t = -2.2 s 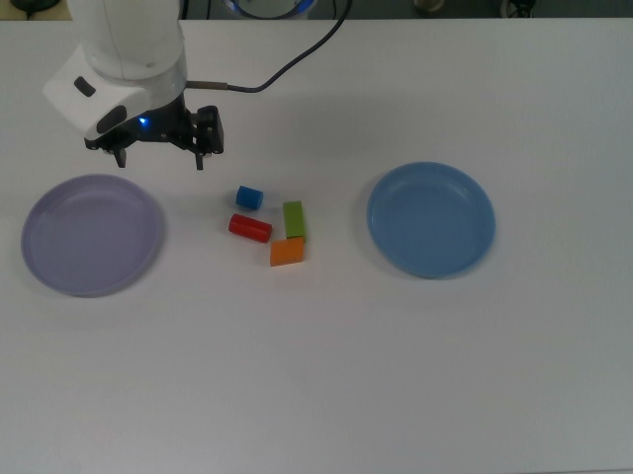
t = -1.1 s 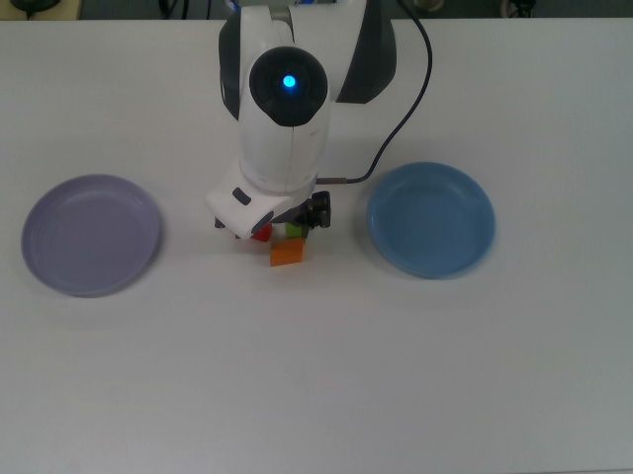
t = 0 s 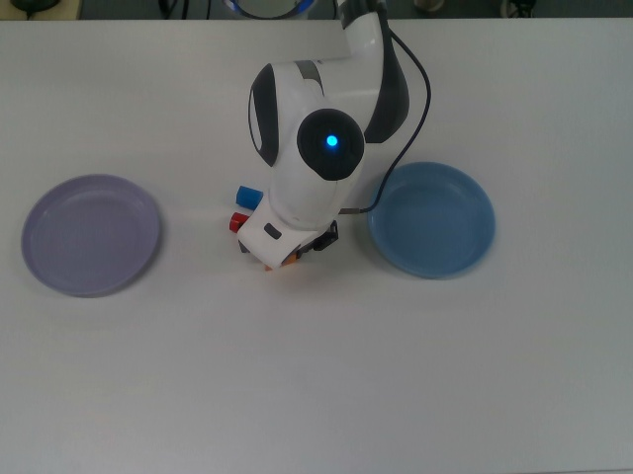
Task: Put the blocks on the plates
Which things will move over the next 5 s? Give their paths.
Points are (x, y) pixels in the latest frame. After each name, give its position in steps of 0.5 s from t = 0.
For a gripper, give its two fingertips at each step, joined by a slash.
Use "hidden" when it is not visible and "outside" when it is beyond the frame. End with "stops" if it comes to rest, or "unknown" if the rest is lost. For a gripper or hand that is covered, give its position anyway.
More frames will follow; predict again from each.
orange block: (281, 256) (288, 254) (367, 225) (424, 210) (416, 217) stops
green rectangular block: hidden hidden (295, 222) (295, 222) (295, 222) (295, 222) (295, 222) (295, 222) (295, 222) (321, 219) (366, 214)
gripper: (262, 255)/(296, 254) (271, 252)/(305, 252) (346, 224)/(381, 220) (407, 210)/(438, 202) (395, 217)/(431, 208) (344, 200)/(402, 196) (281, 196)/(338, 196) (274, 208)/(321, 205) (275, 210)/(313, 206) (287, 211)/(306, 209) (345, 201)/(365, 197)

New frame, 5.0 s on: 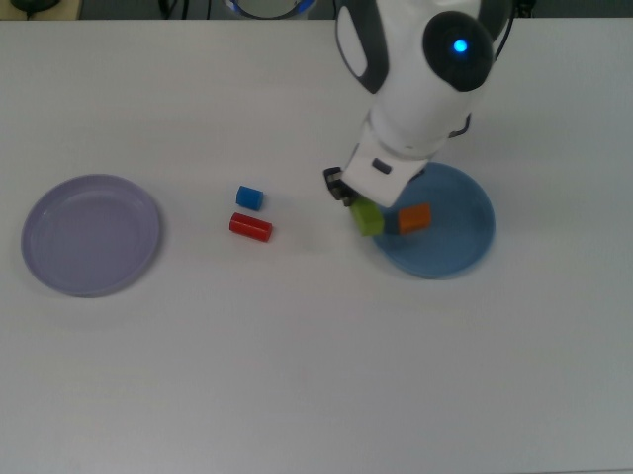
green rectangular block: (366, 214) (410, 237) (410, 246) stops
red cylinder block: (250, 227) (250, 227) (250, 227) (250, 227) (250, 227) (250, 227) (250, 227) (250, 227) (249, 225) (244, 224) (201, 225)
gripper: (345, 201)/(365, 197) (395, 235)/(415, 232) (388, 239)/(423, 233) (285, 207)/(344, 213) (233, 213)/(288, 235) (234, 223)/(287, 243) (236, 225)/(289, 242) (219, 214)/(272, 231) (219, 211)/(273, 228) (226, 213)/(263, 225) (207, 217)/(246, 230)

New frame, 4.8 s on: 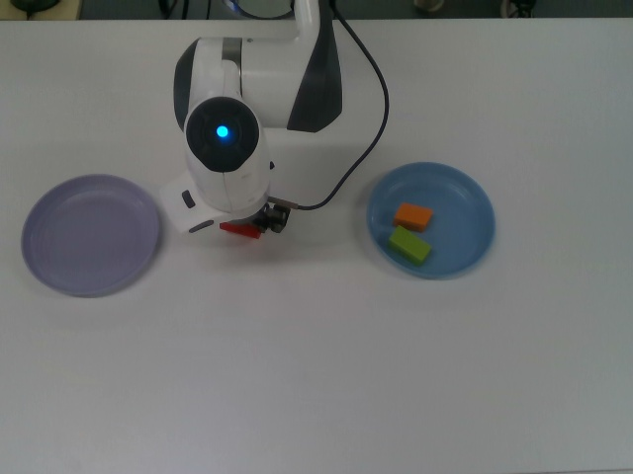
red cylinder block: (241, 225) (147, 224) (102, 247) (101, 252) (105, 248) (102, 251) (104, 249) (103, 251) stops
small blue block: hidden (249, 198) (249, 198) (249, 198) (249, 198) hidden (249, 198) (249, 198) hidden (164, 208) (104, 229)
gripper: (224, 215)/(262, 227) (142, 208)/(181, 223) (88, 235)/(124, 252) (75, 230)/(127, 254) (133, 213)/(186, 235) (201, 190)/(255, 205) (223, 187)/(276, 200) (240, 192)/(272, 199) (237, 199)/(259, 204) (143, 202)/(166, 211) (94, 223)/(124, 236)

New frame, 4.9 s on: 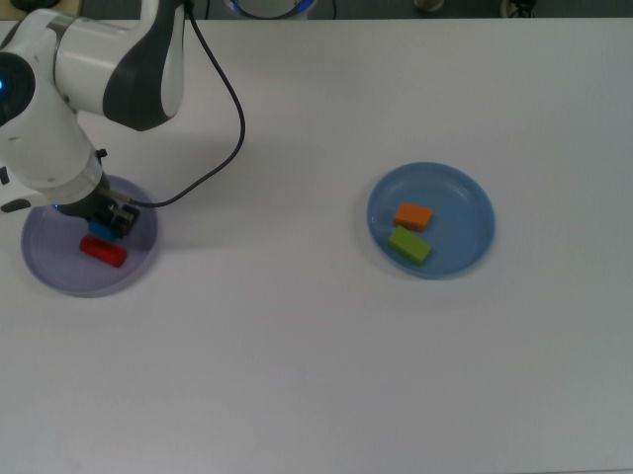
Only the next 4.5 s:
red cylinder block: (103, 251) (95, 263) (91, 270) stops
gripper: (97, 222)/(121, 233) (86, 220)/(123, 236) (74, 188)/(135, 210) (98, 148)/(164, 168) (151, 152)/(217, 166) (182, 123)/(247, 134) (196, 117)/(264, 125) (184, 111)/(254, 121) (183, 116)/(254, 123) (178, 122)/(249, 129)

